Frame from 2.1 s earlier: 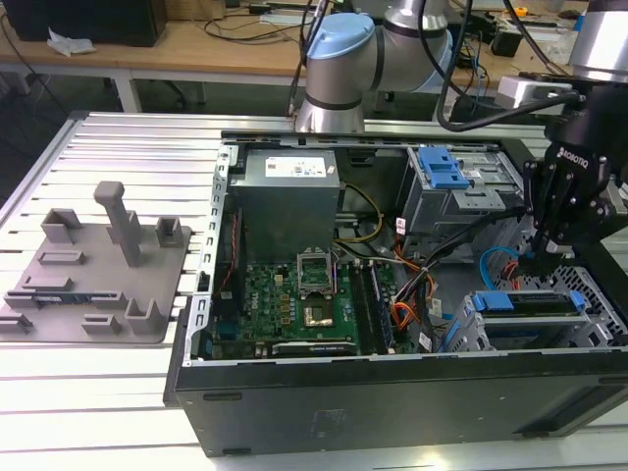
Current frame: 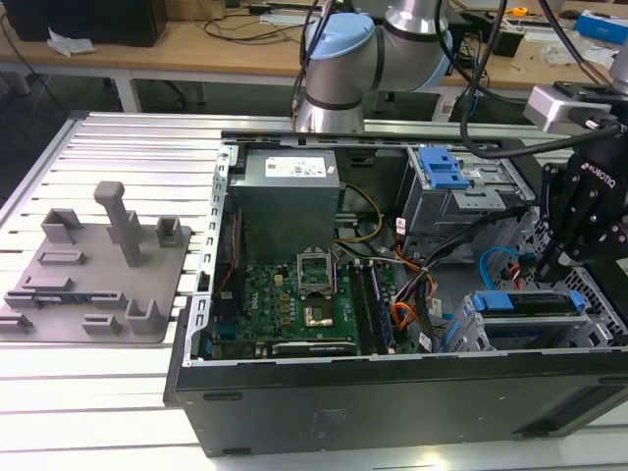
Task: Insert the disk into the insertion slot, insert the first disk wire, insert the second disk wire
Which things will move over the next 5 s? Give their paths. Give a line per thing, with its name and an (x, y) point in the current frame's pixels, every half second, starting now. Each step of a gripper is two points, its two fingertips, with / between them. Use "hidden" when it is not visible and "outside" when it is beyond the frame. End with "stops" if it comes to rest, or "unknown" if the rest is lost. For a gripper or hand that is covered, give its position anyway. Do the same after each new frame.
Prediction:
black power connector with red and orange wires: (533, 270) (534, 270) (535, 271) (537, 273) (545, 278) stops
gripper: (551, 268)/(554, 273) (549, 265)/(552, 270) (550, 266)/(553, 271) (554, 269)/(557, 274) (561, 278)/(564, 283) stops

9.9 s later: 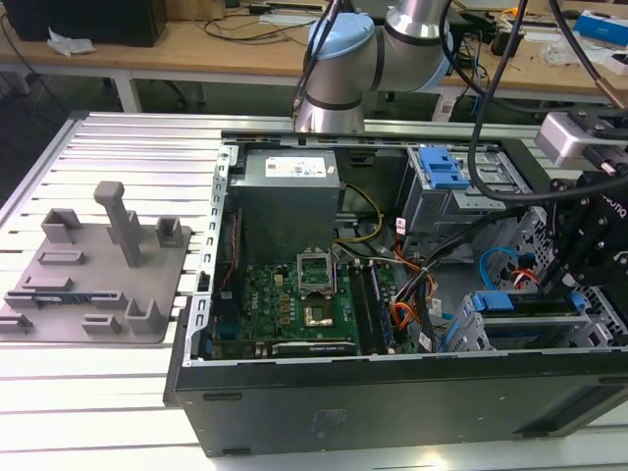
gripper: (555, 285)/(558, 290) (554, 286)/(557, 291) (553, 288)/(556, 293) (558, 271)/(568, 287) (561, 243)/(588, 280) (561, 241)/(590, 281) (561, 241)/(590, 281) (561, 241)/(590, 281) (554, 232)/(582, 269) (539, 233)/(562, 263) (528, 240)/(546, 264)

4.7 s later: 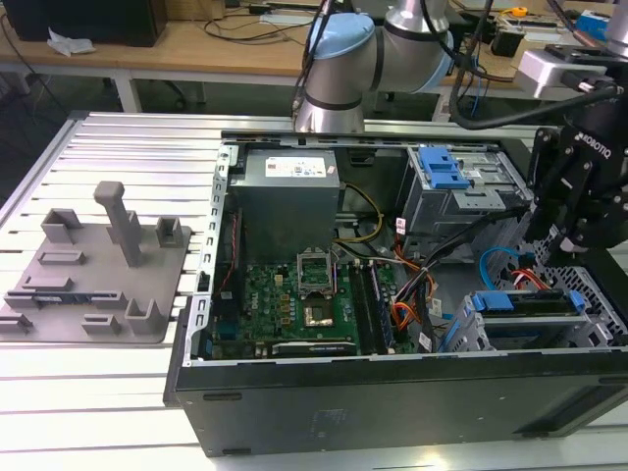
gripper: (536, 238)/(555, 262) (525, 241)/(543, 266) (528, 247)/(544, 268) (529, 253)/(543, 270) (526, 251)/(540, 268) (525, 251)/(540, 268) stops

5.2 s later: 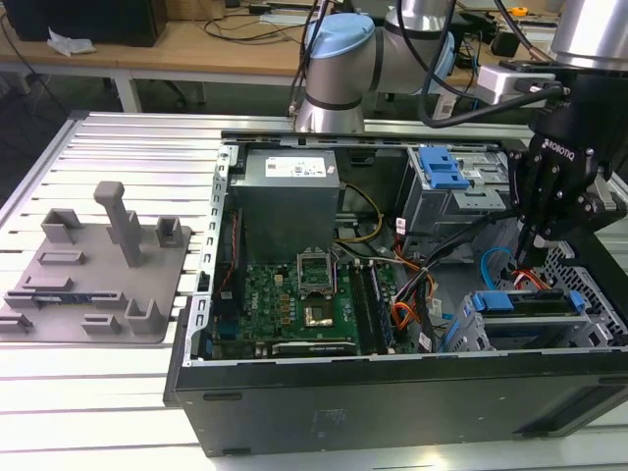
gripper: (528, 258)/(533, 263) (528, 259)/(532, 262) (528, 259)/(531, 263) (533, 261)/(537, 265) (533, 263)/(536, 268) (536, 267)/(539, 271) (540, 275)/(543, 280) (540, 277)/(543, 282) stops

